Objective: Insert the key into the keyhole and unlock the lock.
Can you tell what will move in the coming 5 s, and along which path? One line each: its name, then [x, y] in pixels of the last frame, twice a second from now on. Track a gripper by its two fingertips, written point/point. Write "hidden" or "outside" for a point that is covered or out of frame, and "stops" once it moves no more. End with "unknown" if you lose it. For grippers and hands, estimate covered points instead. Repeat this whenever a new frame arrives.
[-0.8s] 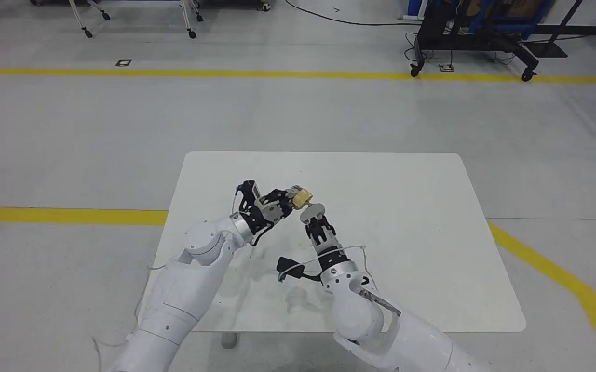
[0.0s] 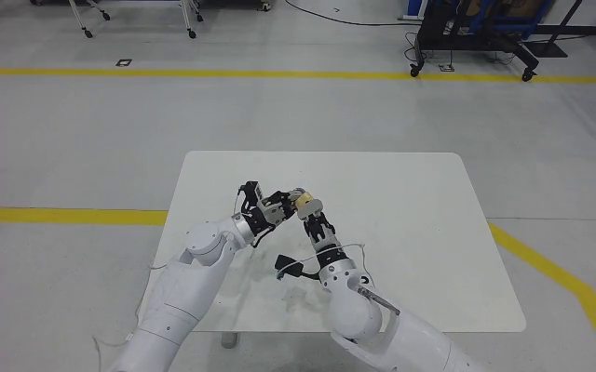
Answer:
robot's left gripper: [305, 191]/[305, 190] [304, 190]/[304, 189] [299, 184]/[299, 184] [298, 183]/[298, 183] [296, 182]/[296, 182] [300, 188]/[301, 188] stops
robot's right gripper: [314, 207]/[307, 200] [317, 211]/[308, 202] [315, 226]/[312, 201] [300, 231]/[319, 192] [306, 223]/[306, 223] [306, 216]/[306, 216] [304, 214]/[305, 214] [305, 220]/[306, 219] [303, 220]/[304, 218] [303, 223]/[307, 211] [306, 211]/[307, 207]

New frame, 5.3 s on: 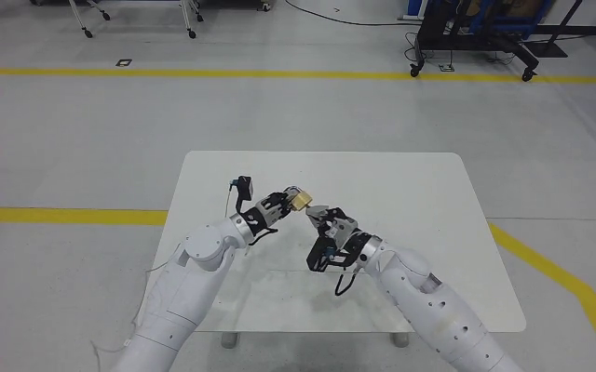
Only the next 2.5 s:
brass padlock: [299, 198] [303, 199] [303, 202] [305, 216] [313, 245] [315, 245]
small silver key: [307, 208] [312, 208] [311, 213] [310, 229] [315, 258] [319, 258]
robot's left gripper: [302, 191]/[302, 190] [304, 192]/[304, 192] [304, 192]/[304, 191] [308, 201]/[308, 201] [311, 240]/[319, 234] [292, 227]/[311, 204]
robot's right gripper: [306, 208]/[307, 208] [313, 207]/[314, 207] [308, 222]/[316, 205] [350, 218]/[378, 186] [356, 226]/[400, 180] [369, 217]/[419, 175]

